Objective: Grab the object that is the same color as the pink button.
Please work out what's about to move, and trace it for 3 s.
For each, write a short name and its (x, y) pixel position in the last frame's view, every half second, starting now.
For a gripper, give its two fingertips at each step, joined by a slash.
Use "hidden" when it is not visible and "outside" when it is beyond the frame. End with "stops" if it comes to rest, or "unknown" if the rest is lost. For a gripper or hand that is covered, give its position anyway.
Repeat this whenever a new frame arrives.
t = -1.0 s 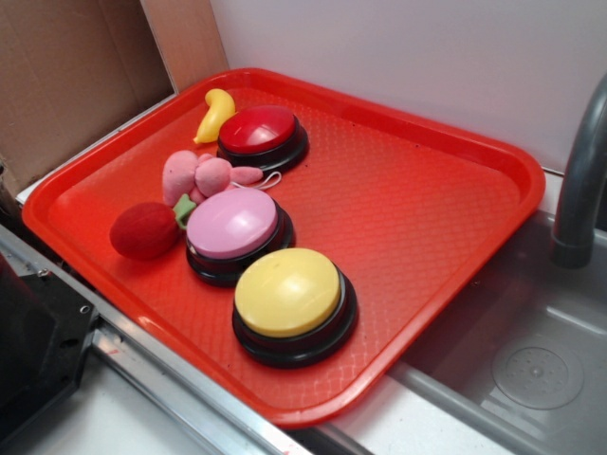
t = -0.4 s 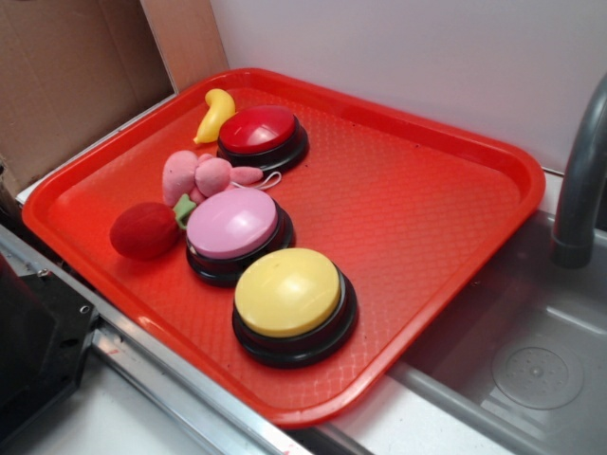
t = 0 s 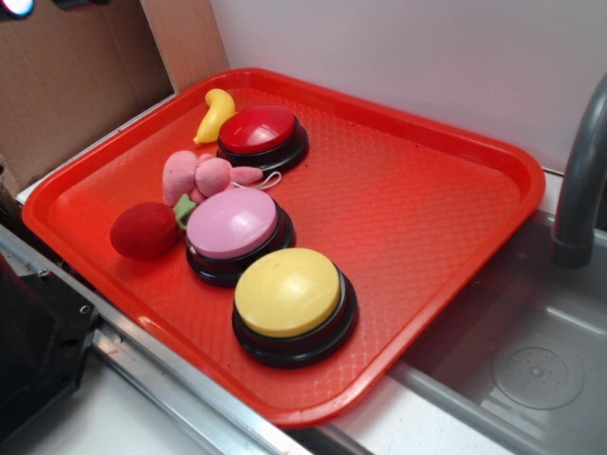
pink plush bunny: (202, 178) (202, 178) (202, 178) (204, 179) (196, 176) (183, 100) (171, 24)
robot's right gripper: (34, 16)/(101, 5) (121, 106)/(185, 95) (163, 170)/(220, 161) (178, 187)/(230, 180) (180, 176)/(214, 173) (157, 106)/(191, 105) (160, 18)/(197, 15)

